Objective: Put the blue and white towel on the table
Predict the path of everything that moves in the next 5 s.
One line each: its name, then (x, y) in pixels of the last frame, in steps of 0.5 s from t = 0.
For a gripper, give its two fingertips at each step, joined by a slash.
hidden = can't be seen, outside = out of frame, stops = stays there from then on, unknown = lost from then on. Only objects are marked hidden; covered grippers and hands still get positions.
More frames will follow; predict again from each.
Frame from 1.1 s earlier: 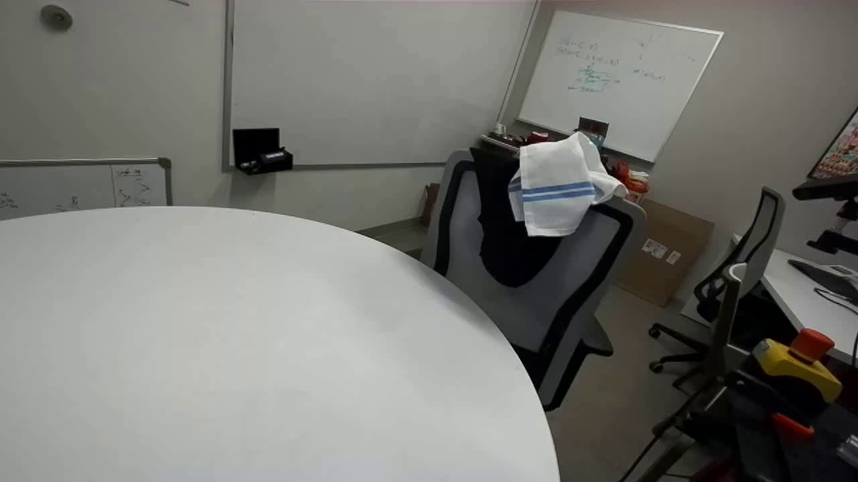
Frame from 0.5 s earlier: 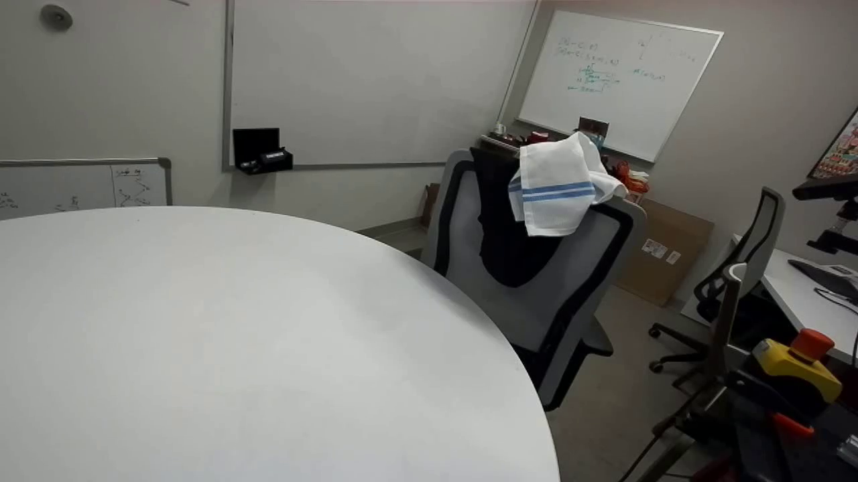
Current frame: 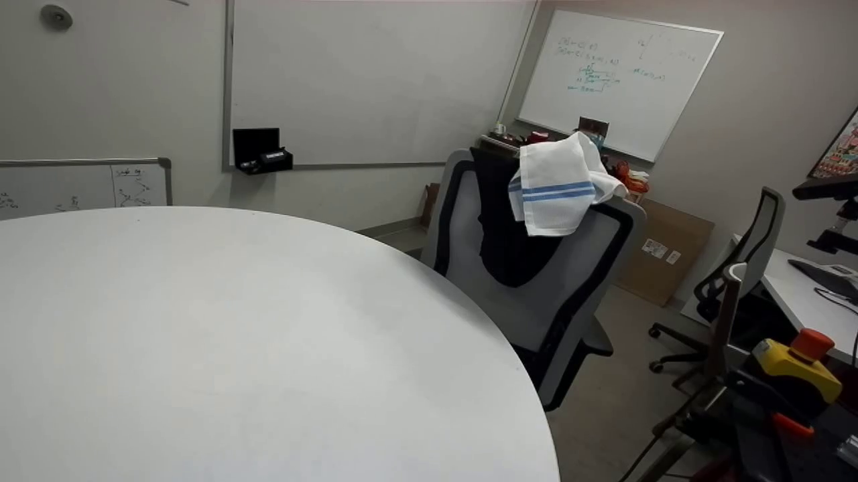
white towel with blue stripes: (562, 185) (562, 185) (562, 185) (562, 185) (562, 185) (562, 185) (562, 186) (565, 178) (571, 142) (569, 96) (555, 94)
gripper: outside (728, 50)/(697, 1) (656, 73)/(616, 35) (621, 104)/(581, 75) (616, 130)/(577, 108) (606, 150)/(567, 130) (582, 160)/(561, 150) (572, 148)/(570, 147) (576, 106)/(574, 105) (577, 10)/(576, 8) outside

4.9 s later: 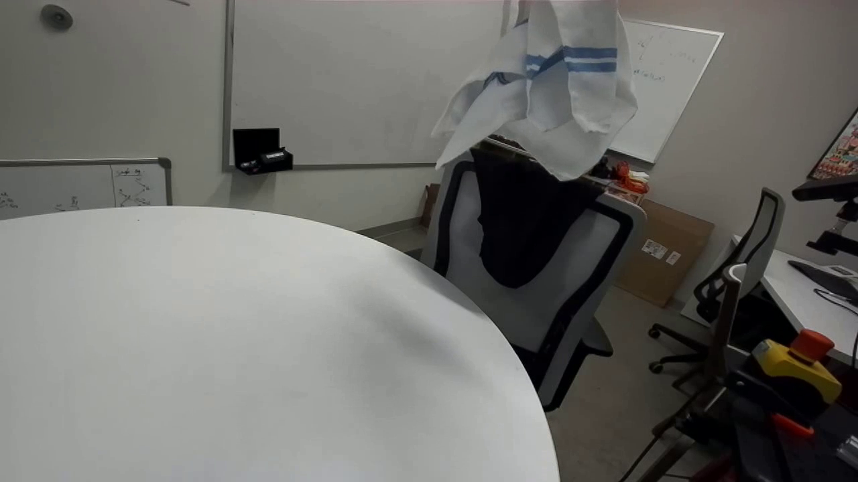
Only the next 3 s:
white towel with blue stripes: (554, 79) (560, 135) (563, 187) (485, 370) (466, 410) stops
gripper: outside (584, 25)/(582, 23) (589, 72)/(585, 69) (607, 109)/(567, 76) (619, 108)/(557, 54) (620, 79)/(571, 31) (639, 93)/(596, 57)

